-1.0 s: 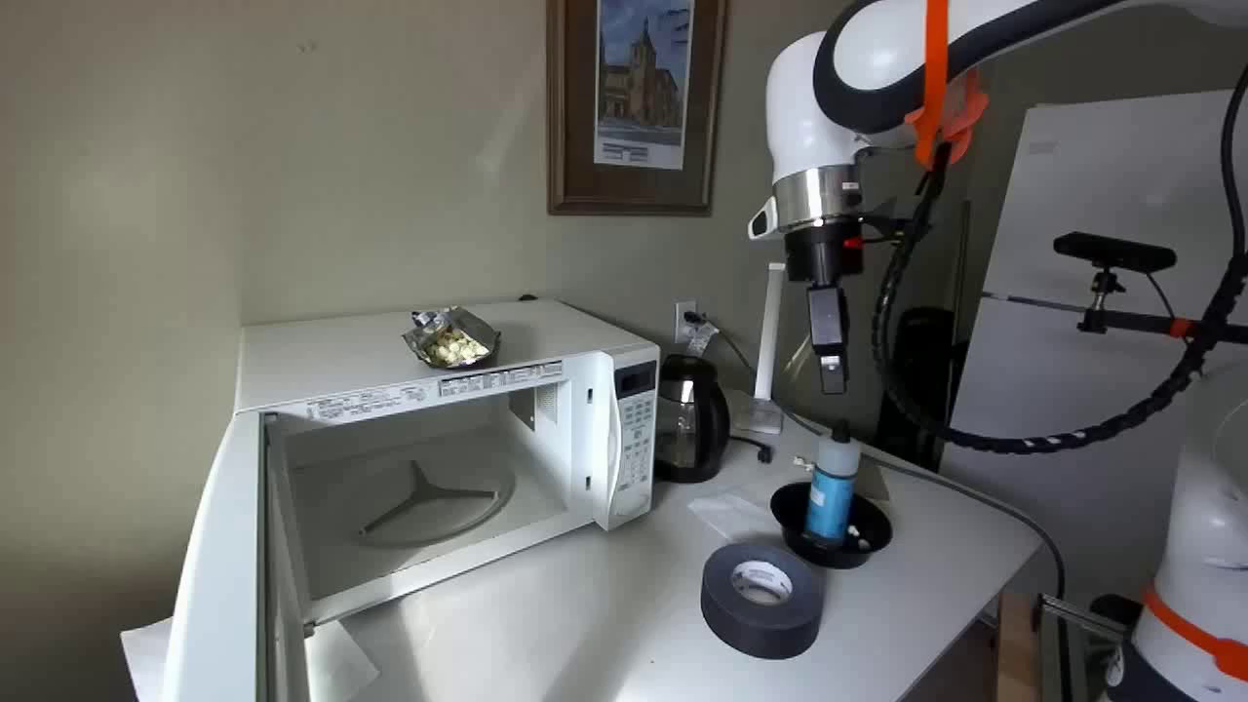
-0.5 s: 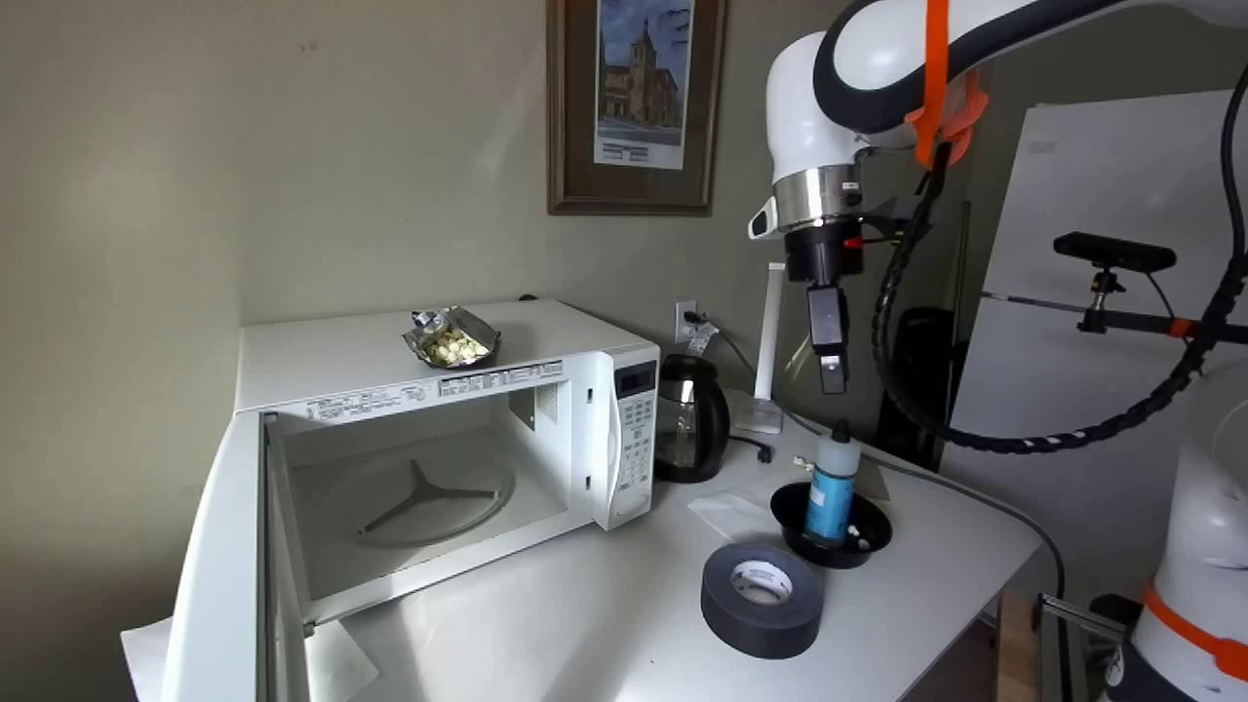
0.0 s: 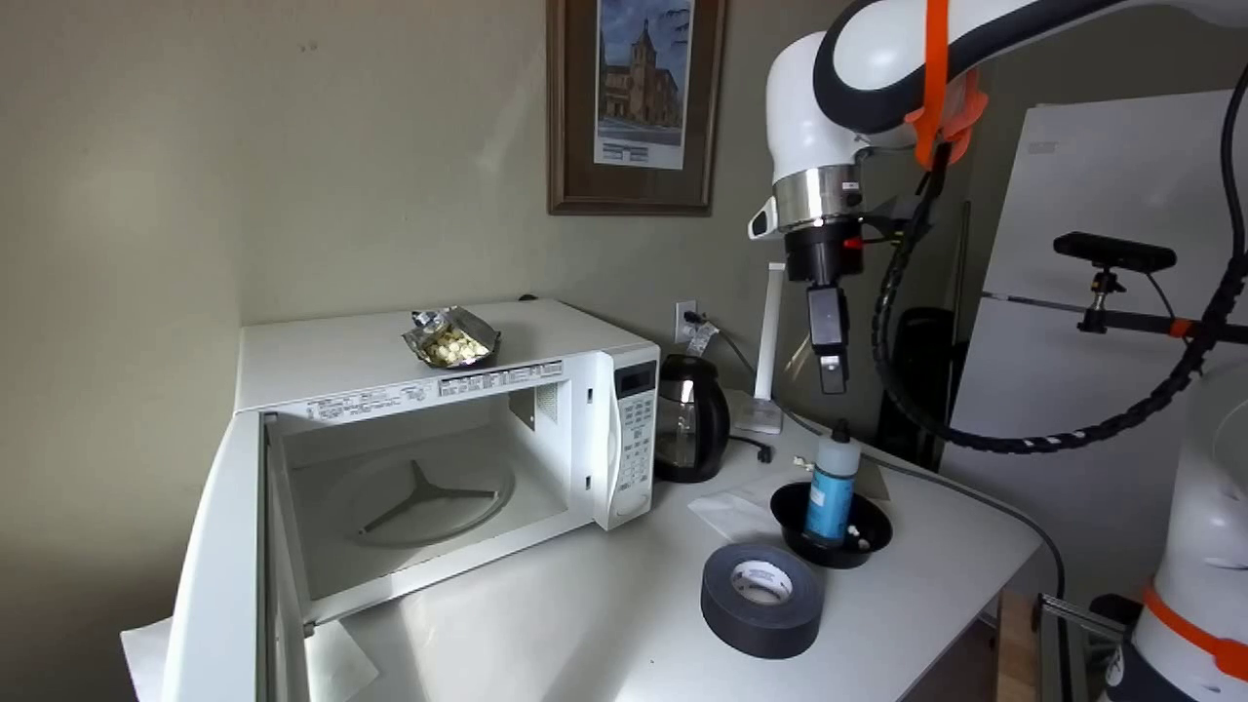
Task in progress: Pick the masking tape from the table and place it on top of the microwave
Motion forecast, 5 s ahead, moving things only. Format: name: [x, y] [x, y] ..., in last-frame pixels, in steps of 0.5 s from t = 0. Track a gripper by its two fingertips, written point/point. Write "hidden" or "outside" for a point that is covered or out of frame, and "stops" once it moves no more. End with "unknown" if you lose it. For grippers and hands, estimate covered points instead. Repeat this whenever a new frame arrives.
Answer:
dark grey tape roll: [762, 599] [762, 599] [762, 599] [762, 599] [762, 599] [762, 599] [762, 599] [759, 594] [769, 584] [781, 502] [785, 470]
gripper: [840, 381]/[836, 394] [819, 432]/[810, 455] [811, 476]/[792, 509] [764, 490]/[746, 527] [744, 540]/[730, 583] [756, 586]/[749, 634] [761, 594]/[754, 641] [753, 609]/[750, 636] [764, 606]/[766, 634] [783, 524]/[791, 552] [790, 480]/[800, 507]

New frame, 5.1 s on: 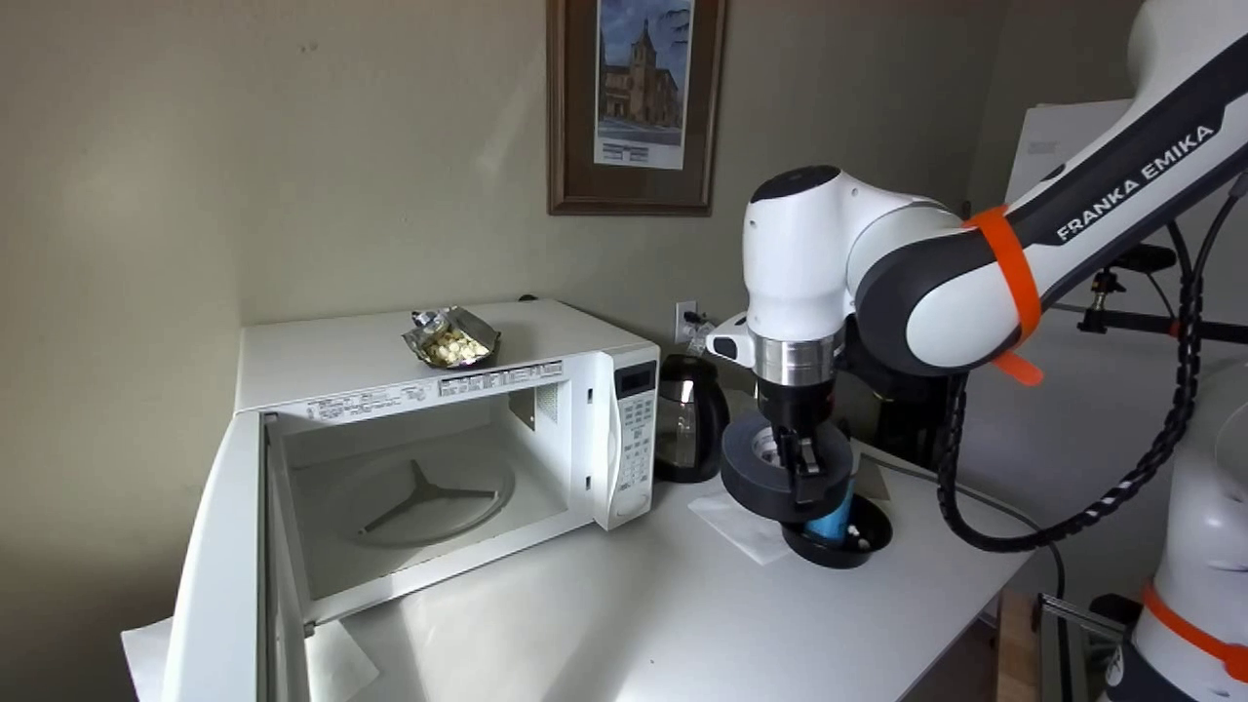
dark grey tape roll: [786, 466] [788, 391] [790, 316] [795, 307] [781, 298] [735, 253] [686, 230] [672, 257] [665, 273] [619, 275] [577, 281]
gripper: [790, 480]/[800, 507] [784, 449]/[792, 475] [789, 331]/[790, 352] [794, 319]/[795, 339] [784, 318]/[787, 337] [736, 259]/[740, 275] [691, 240]/[696, 253] [675, 268]/[683, 277] [678, 278]/[689, 281] [616, 266]/[626, 272] [587, 285]/[596, 290]

